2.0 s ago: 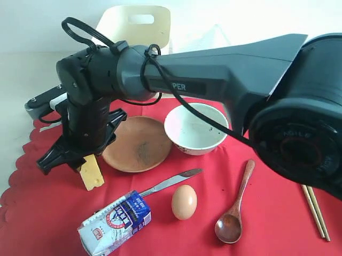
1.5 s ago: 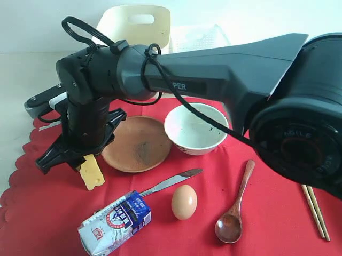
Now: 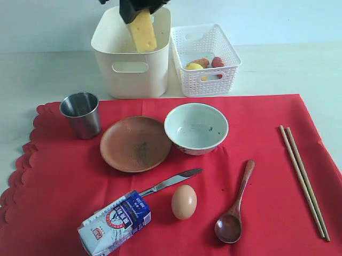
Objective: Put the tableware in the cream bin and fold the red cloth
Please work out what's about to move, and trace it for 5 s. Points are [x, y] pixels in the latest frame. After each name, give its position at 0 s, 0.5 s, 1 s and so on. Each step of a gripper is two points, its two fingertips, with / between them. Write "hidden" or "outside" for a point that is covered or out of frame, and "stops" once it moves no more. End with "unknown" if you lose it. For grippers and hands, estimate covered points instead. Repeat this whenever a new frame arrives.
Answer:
yellow cheese wedge: [142, 30] [181, 30] [213, 33] [212, 51] [212, 70] [211, 72] stops
robot's right gripper: [121, 18]/[145, 10] [187, 16]/[207, 10] [198, 22]/[217, 17] [203, 43]/[220, 38] [203, 59]/[218, 54] [201, 66]/[218, 59] [202, 44]/[224, 36] [219, 30]/[246, 22] [222, 43]/[248, 39] [224, 85]/[248, 81] [203, 134]/[227, 122]

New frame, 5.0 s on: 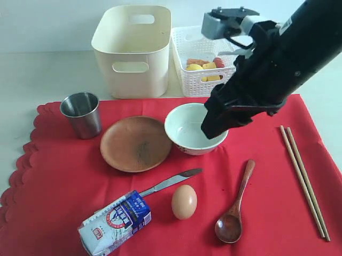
blue and white milk carton: [114, 223] [114, 223] [114, 223] [114, 223] [114, 223] [114, 223] [114, 223] [114, 223] [105, 209] [107, 177] [159, 90]
robot's right gripper: [203, 134]/[227, 122] [170, 164]/[189, 140] [139, 183]/[141, 147] [129, 207]/[126, 167] [104, 240]/[94, 194] [119, 243]/[106, 199] [121, 244]/[109, 201] [122, 246]/[111, 204] [121, 241]/[112, 207] [95, 199]/[90, 161] [137, 73]/[149, 42]

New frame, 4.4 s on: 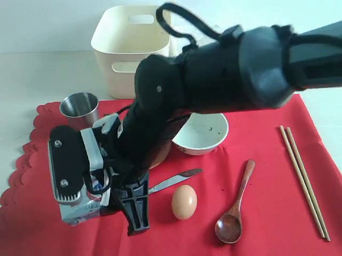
blue and white milk carton: [96, 195] [148, 108] [200, 21] [217, 12] [210, 21] [200, 32] [196, 43] [195, 48] [194, 52] stops
robot's right gripper: [105, 216]/[98, 180] [122, 97]/[129, 62] [178, 5]/outside [202, 10]/[226, 2] [198, 23]/[219, 18] [189, 34]/[207, 29] [187, 50]/[204, 44] [183, 41]/[206, 32] [183, 32]/[207, 28] [195, 32]/[224, 31] [213, 59]/[245, 56]

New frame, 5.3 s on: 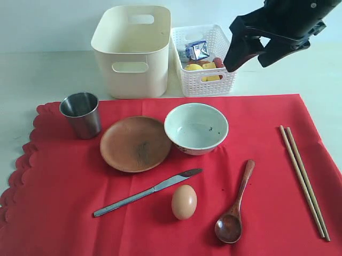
brown egg: [184, 202] [184, 202] [184, 202] [184, 202] [184, 202] [184, 201] [188, 199] [192, 194] hidden hidden hidden
robot's right gripper: [226, 67]/[259, 63] [204, 111]/[237, 96] [188, 159]/[219, 135] [170, 188]/[201, 160] [166, 201]/[196, 177] [167, 209]/[197, 186] [172, 208]/[192, 191] [172, 201]/[194, 184] [166, 144]/[190, 126] [167, 65]/[194, 50] [210, 15]/[235, 9]

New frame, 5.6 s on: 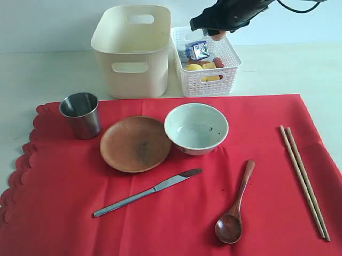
brown egg: [217, 32] [216, 48] [215, 65] [215, 78] stops
robot's right gripper: [204, 32]/[224, 26] [203, 57]/[221, 51] [203, 64]/[222, 57] [201, 59]/[227, 50] [213, 29]/[242, 19] [228, 20]/[261, 9] [242, 36]/[278, 26] [260, 81]/[297, 70] [281, 126]/[315, 117] [290, 147]/[321, 141] [288, 162]/[312, 159]

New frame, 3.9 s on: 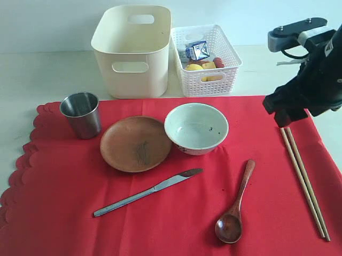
pair of wooden chopsticks: [305, 182] [305, 182] [305, 182] [307, 182] [309, 180] [303, 169] [281, 141] [249, 100] [200, 42] [148, 5] [113, 0]
robot's right gripper: [277, 123]/[310, 112] [292, 143]/[323, 136] [286, 161]/[311, 157] [284, 164]/[308, 162] [292, 164]/[301, 164] [290, 151]/[299, 150] [266, 124]/[275, 124] [234, 88]/[242, 88] [185, 18]/[194, 17] outside outside

